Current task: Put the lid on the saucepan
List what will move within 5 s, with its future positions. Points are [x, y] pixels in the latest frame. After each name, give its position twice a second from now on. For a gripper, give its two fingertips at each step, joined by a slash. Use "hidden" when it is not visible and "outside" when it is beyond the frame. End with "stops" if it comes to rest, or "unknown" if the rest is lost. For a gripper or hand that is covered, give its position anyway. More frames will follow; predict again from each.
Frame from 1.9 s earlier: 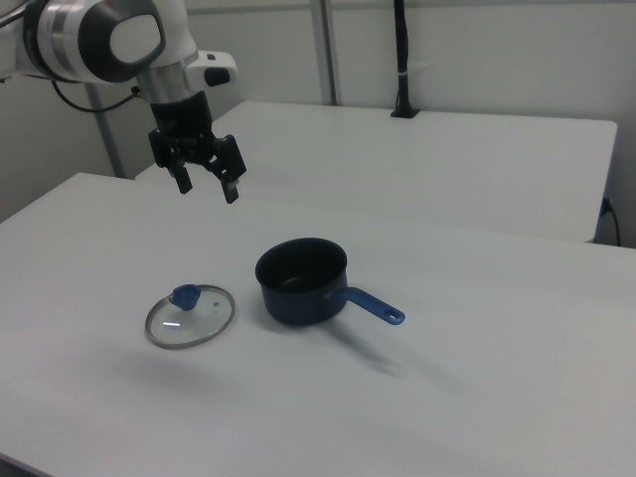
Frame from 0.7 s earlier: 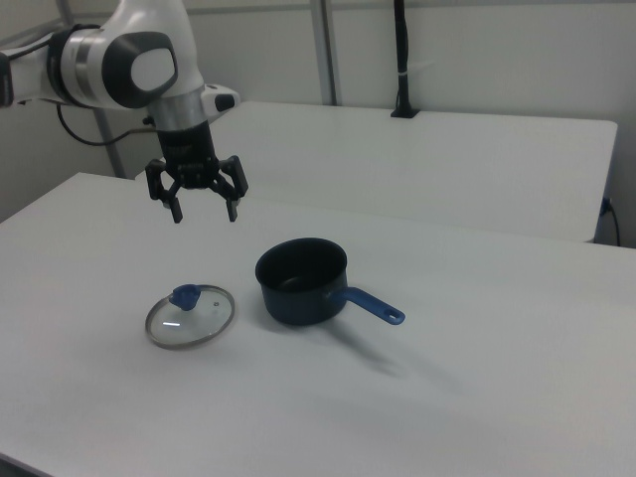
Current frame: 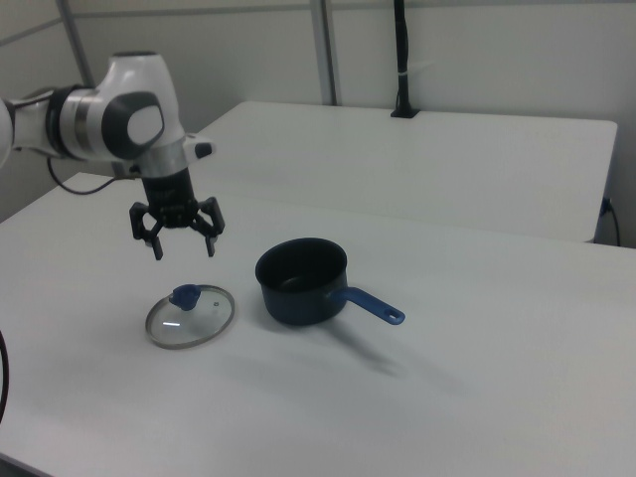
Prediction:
glass lid with blue knob: [190, 316] [190, 316] [190, 316] [190, 316] [191, 316] [191, 304] [191, 283] [201, 259] [224, 244] [255, 247] [273, 248]
gripper: [210, 256]/[163, 259] [203, 287]/[162, 285] [202, 298]/[164, 298] [206, 296]/[170, 296] [203, 297]/[175, 297] [204, 297]/[176, 297] [201, 272]/[173, 272] [206, 243]/[177, 243] [226, 229]/[197, 228] [264, 229]/[236, 228] [291, 234]/[264, 233]

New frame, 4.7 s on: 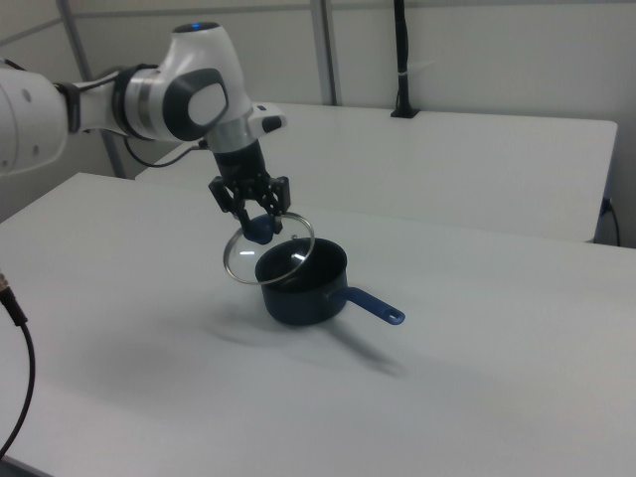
glass lid with blue knob: [268, 247] [276, 249] [284, 251] [289, 252] [290, 252] [291, 253] [292, 253] [296, 254] [301, 255] [306, 255] [311, 255]
dark blue saucepan: [309, 283] [309, 283] [309, 283] [309, 283] [309, 283] [309, 283] [309, 283] [311, 284] [315, 285] [318, 287] [322, 288]
gripper: [279, 231]/[251, 230] [293, 235]/[266, 234] [297, 237]/[270, 237] [300, 234]/[273, 234] [300, 240]/[274, 239] [303, 237]/[277, 237] [305, 235]/[279, 235] [310, 235]/[284, 235] [314, 236]/[287, 236] [317, 237]/[290, 237] [326, 237]/[298, 237]

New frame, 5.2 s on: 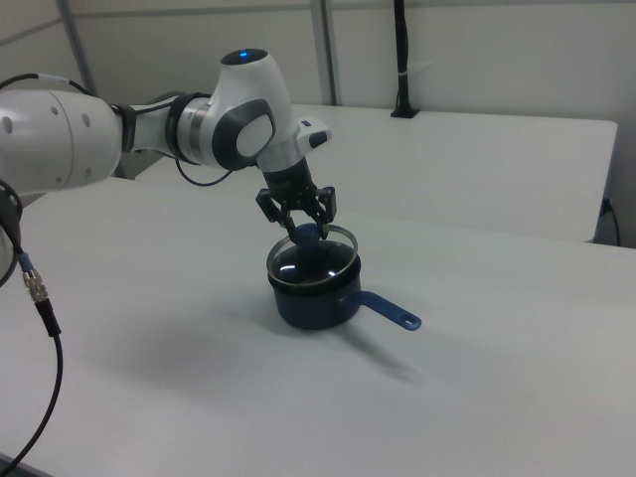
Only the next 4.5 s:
gripper: [324, 237]/[296, 237] [320, 242]/[291, 242] [320, 248]/[292, 247] [323, 248]/[295, 246] [325, 246]/[296, 244] [326, 246]/[298, 244] [334, 249]/[306, 246] [340, 245]/[299, 240] [335, 212]/[291, 205] [284, 190]/[240, 183]

